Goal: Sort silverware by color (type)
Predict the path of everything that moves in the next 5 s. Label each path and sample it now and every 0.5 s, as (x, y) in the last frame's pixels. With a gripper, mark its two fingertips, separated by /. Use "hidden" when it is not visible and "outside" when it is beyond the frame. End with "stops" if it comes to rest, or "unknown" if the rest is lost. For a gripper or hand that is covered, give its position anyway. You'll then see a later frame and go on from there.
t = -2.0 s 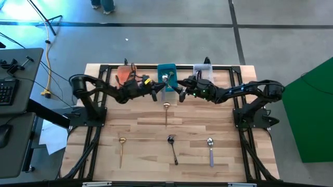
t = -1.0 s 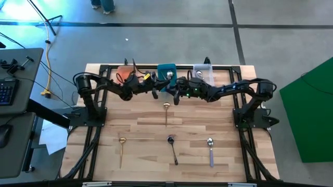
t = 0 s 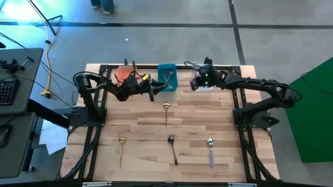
gold spoon: (166, 112) (166, 112) (166, 112) (166, 112) (166, 112) (166, 112) (168, 111) (173, 95) (168, 75) stops
robot's left gripper: (165, 84)/(166, 87) (164, 85)/(165, 88) (165, 86)/(165, 89) (163, 89)/(163, 92) (158, 93)/(159, 95) (155, 92)/(155, 93) (155, 92)/(155, 94) (154, 92)/(155, 94) (153, 90)/(153, 92) stops
robot's right gripper: (193, 79)/(193, 79) (203, 80)/(204, 80) (202, 78)/(205, 77) (185, 88)/(188, 86) (172, 103)/(175, 102) (165, 109)/(169, 106) (167, 108)/(168, 107) (164, 92)/(165, 92) (165, 71)/(165, 71) stops

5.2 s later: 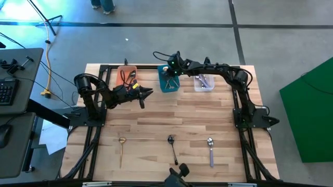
black spoon: (173, 148) (173, 148) (173, 148) (173, 148) (173, 148) (173, 148) (173, 148) (173, 148) (173, 148) (172, 147) (167, 134)
robot's left gripper: (153, 89)/(153, 91) (153, 91)/(154, 92) (153, 94)/(153, 95) (157, 92)/(157, 92) (157, 90)/(157, 90) (157, 96)/(157, 96) (164, 113)/(164, 114) (170, 134)/(167, 139) (177, 147)/(174, 151) (172, 145)/(170, 147) (163, 138)/(163, 138)
robot's right gripper: (166, 72)/(167, 72) (168, 71)/(170, 69) (181, 87)/(181, 87) (176, 84)/(176, 84) (177, 86)/(177, 86) (182, 92)/(182, 92) (183, 91)/(183, 91) (185, 87)/(185, 87) (185, 87)/(185, 87) (185, 90)/(185, 90) (185, 90)/(185, 90)

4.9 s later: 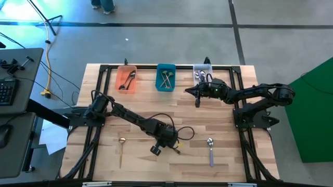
black spoon: (170, 144) (157, 105) hidden hidden (129, 79) stops
robot's left gripper: (166, 143)/(166, 143) (157, 118)/(157, 118) (132, 83)/(132, 83) (126, 75)/(126, 75) (129, 77)/(129, 77) (127, 81)/(127, 81) (127, 79)/(129, 80) (135, 72)/(136, 74) (146, 88)/(146, 88) (146, 96)/(146, 97) (146, 99)/(146, 99)
robot's right gripper: (185, 90)/(185, 90) (185, 91)/(185, 91) (186, 92)/(186, 92) (186, 92)/(186, 92) (185, 93)/(185, 93) (185, 94)/(185, 94) (185, 94)/(185, 94) (186, 93)/(186, 93) (189, 105)/(189, 105) (201, 126)/(203, 125) (211, 148)/(217, 147)

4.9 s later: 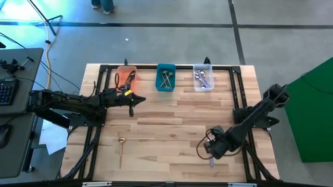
silver spoon with lavender handle: (211, 151) hidden hidden (206, 149) (206, 149) (206, 149) hidden hidden (203, 81) stops
robot's right gripper: (212, 146)/(217, 144) (209, 149)/(215, 148) (205, 143)/(205, 143) (199, 115)/(199, 115) (202, 143)/(206, 142) (204, 144)/(207, 144) (204, 143)/(206, 143) (202, 135)/(202, 135) (205, 97)/(205, 97) (202, 70)/(202, 70) (200, 75)/(200, 75)

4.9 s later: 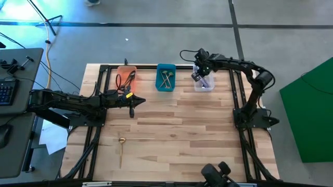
gold spoon: (122, 150) (122, 150) (122, 150) (122, 150) (122, 150) (122, 150) (125, 145) (132, 134) (146, 108) (158, 86) (162, 75)
robot's left gripper: (146, 100)/(146, 100) (145, 101)/(145, 101) (144, 103)/(144, 103) (130, 117)/(130, 117) (124, 138)/(126, 139) (119, 148)/(125, 149) (120, 143)/(123, 143) (127, 137)/(127, 137) (148, 108)/(148, 108) (160, 79)/(160, 79) (165, 65)/(165, 65)
robot's right gripper: (200, 75)/(200, 75) (197, 67)/(198, 66) (182, 70)/(182, 70) (184, 79)/(184, 79) (182, 87)/(182, 87) (181, 89)/(181, 89) (181, 89)/(181, 89) (182, 91)/(182, 91) (183, 80)/(183, 80) (186, 74)/(186, 74) (186, 75)/(186, 75)

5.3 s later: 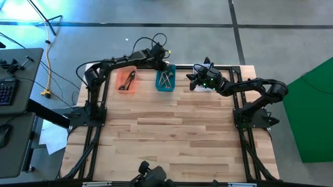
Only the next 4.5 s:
robot's left gripper: (165, 67)/(165, 67) (165, 72)/(165, 72) (165, 72)/(167, 73) (170, 67)/(170, 68) (172, 77)/(172, 77) (165, 94)/(165, 94) (155, 105)/(155, 105) (142, 105)/(142, 105) (139, 103)/(139, 103) (132, 98)/(132, 98)
robot's right gripper: (186, 75)/(186, 75) (186, 75)/(186, 75) (187, 76)/(187, 76) (185, 77)/(185, 77) (185, 83)/(185, 83) (192, 93)/(192, 93) (207, 101)/(207, 101) (211, 98)/(211, 98) stops

